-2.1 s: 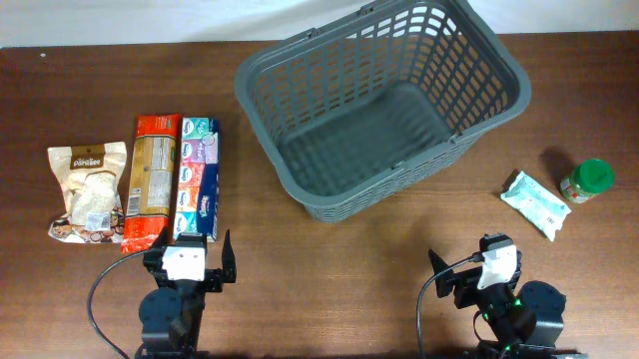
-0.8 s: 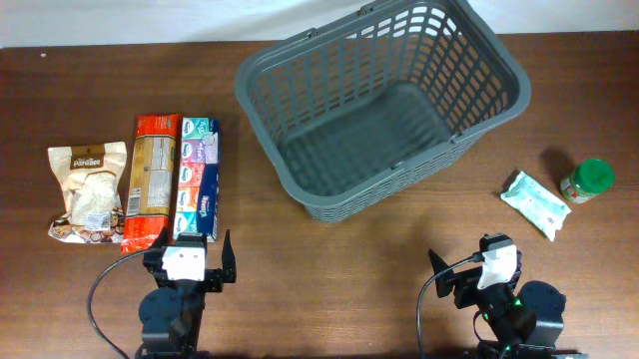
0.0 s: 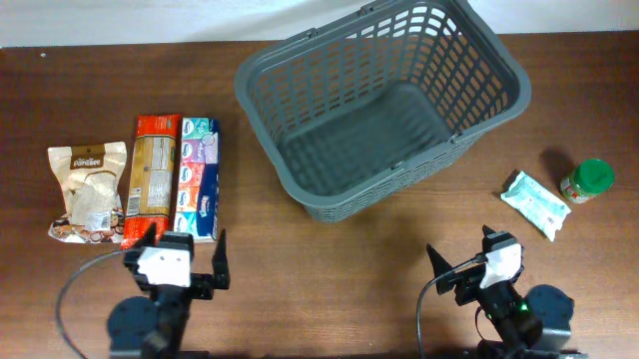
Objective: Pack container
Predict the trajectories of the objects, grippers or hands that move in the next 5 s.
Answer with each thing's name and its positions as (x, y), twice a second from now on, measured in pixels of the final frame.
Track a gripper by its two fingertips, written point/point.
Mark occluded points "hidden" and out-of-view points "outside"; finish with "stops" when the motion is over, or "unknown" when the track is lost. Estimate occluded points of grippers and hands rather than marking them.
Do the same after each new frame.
grey plastic basket: (382, 108) (382, 108) (382, 108) (382, 108) (382, 108) (382, 108) (382, 108) (384, 95) (388, 86) (392, 84) (393, 84)
robot's left gripper: (161, 223)/(221, 229) (147, 151)/(216, 166) (158, 113)/(229, 146) (261, 158)/(261, 158) (329, 200)/(329, 200) (356, 225)/(356, 225) (359, 222)/(359, 222) (345, 200)/(345, 200) (322, 175)/(322, 175) (305, 161)/(305, 161) (250, 151)/(299, 181)
robot's right gripper: (432, 246)/(480, 229) (470, 199)/(528, 186) (481, 119)/(531, 108) (515, 107)/(515, 107) (497, 91)/(497, 91) (485, 88)/(485, 88) (480, 100)/(480, 100) (479, 109)/(479, 109) (450, 116)/(450, 116) (449, 117)/(450, 117) (502, 76)/(502, 76)

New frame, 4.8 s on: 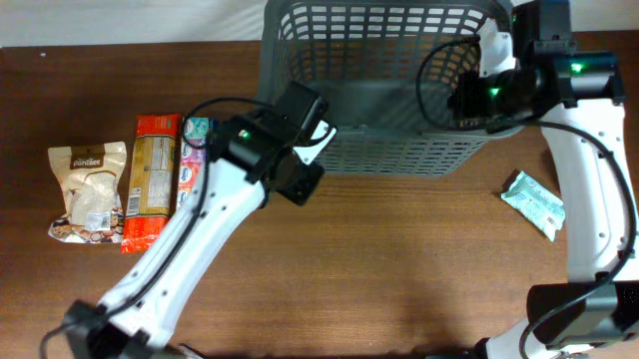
grey plastic basket: (393, 84) (393, 84) (393, 84) (393, 84) (366, 82) stops
Kleenex tissue multipack: (197, 179) (197, 179) (197, 179) (197, 179) (197, 179) (197, 179) (197, 179) (197, 179) (196, 179) (180, 128) (179, 39)
robot's left gripper: (291, 174)/(302, 181) (171, 123)/(238, 143) (140, 118)/(213, 131) (155, 127)/(221, 142) (167, 126)/(230, 142) (167, 127)/(230, 143) (119, 133)/(185, 136) (159, 156)/(208, 157) (185, 188)/(225, 189) (190, 152)/(196, 152) outside/(179, 2)
robot's right gripper: (455, 101)/(455, 101) (565, 81)/(565, 81) (546, 80)/(546, 80) (519, 72)/(519, 72) (490, 71)/(490, 71) (490, 69)/(490, 69) (559, 80)/(559, 80) (617, 85)/outside (616, 84)/outside (614, 81)/outside (614, 81)/outside

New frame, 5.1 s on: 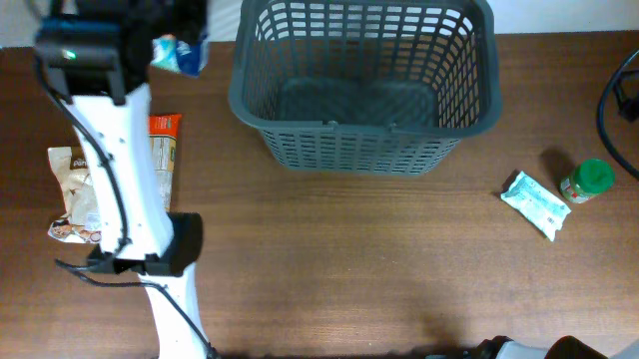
Kleenex tissue multipack: (180, 20) (296, 42) (362, 56) (355, 59) (354, 74) (358, 95) stops
orange spaghetti packet: (151, 182) (151, 182) (151, 182) (151, 182) (151, 182) (151, 182) (151, 182) (151, 182) (152, 182) (151, 181) (132, 124)
robot's left gripper: outside (360, 21)/(361, 31) (360, 74)/(360, 81) (351, 59)/(351, 66) (345, 37)/(359, 82) outside/(311, 46) (113, 75)/(174, 79) (129, 164)/(178, 161) (129, 179)/(174, 178) (153, 180)/(162, 180) (140, 136)/(142, 136)

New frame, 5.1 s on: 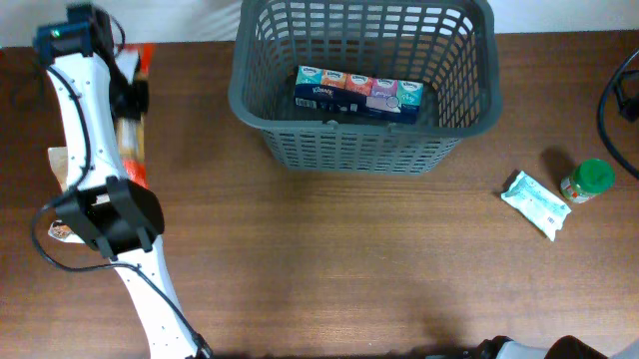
orange spaghetti packet: (130, 117) (231, 24) (361, 60) (357, 95) (350, 126) stops
beige rice pouch: (88, 192) (88, 192) (88, 192) (88, 192) (88, 192) (88, 192) (88, 192) (88, 192) (87, 192) (87, 192) (71, 160)
robot's left gripper: (135, 116)/(138, 116) (244, 19)/(247, 22) (365, 56)/(365, 59) (360, 99)/(360, 101) (344, 85)/(345, 130) outside/(300, 48) (79, 58)/(149, 68) (64, 167)/(116, 155) (64, 192)/(110, 179) (80, 201)/(120, 190) (103, 191)/(103, 191)

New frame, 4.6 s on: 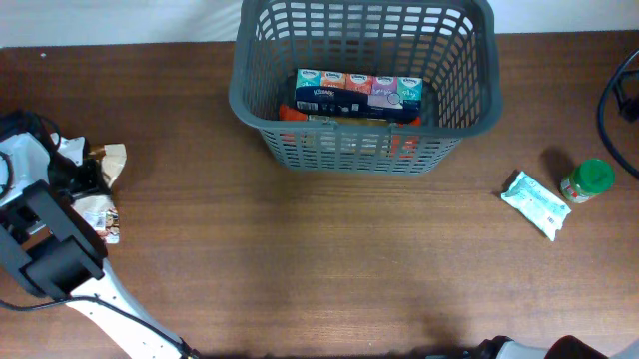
beige rice pouch: (87, 192) (65, 148) (145, 89) (295, 22) (375, 68) (397, 87) (401, 101) (396, 111) stops
robot's left gripper: (91, 198)/(109, 194) (88, 169)/(88, 169) (119, 50)/(119, 50) (300, 18)/(300, 18) (376, 75)/(376, 75) (405, 104)/(405, 104) (397, 109)/(397, 115) (369, 42)/(391, 91) (128, 3)/(197, 21) (73, 62)/(135, 58) (73, 62)/(135, 58)
robot's right gripper: (614, 81)/outside (614, 81)/outside (614, 81)/outside (614, 81)/outside (614, 81)/outside (614, 81)/outside (614, 81)/outside (614, 81)/outside (614, 81)/outside (636, 94)/outside (619, 131)/outside

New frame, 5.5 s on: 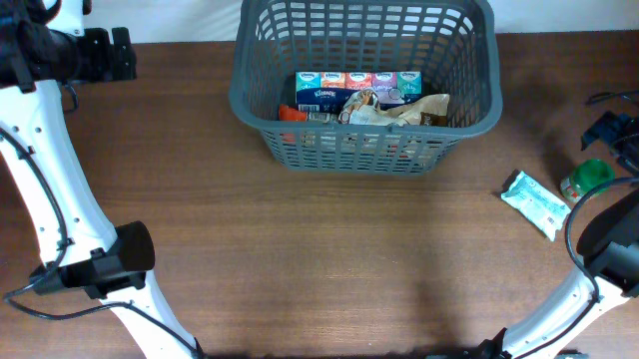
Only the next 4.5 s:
green-lidded jar: (587, 181) (587, 181) (587, 181) (587, 181) (582, 179) (586, 137) (528, 61) (413, 58) (408, 72) (413, 59)
robot's right gripper: (588, 149)/(630, 182) (576, 156)/(616, 189) (562, 172)/(599, 203) (567, 169)/(597, 197) (571, 174)/(592, 192) (575, 148)/(593, 168) (489, 28)/(524, 23) (386, 66)/(411, 53) (396, 76)/(419, 68) (401, 62)/(425, 55)

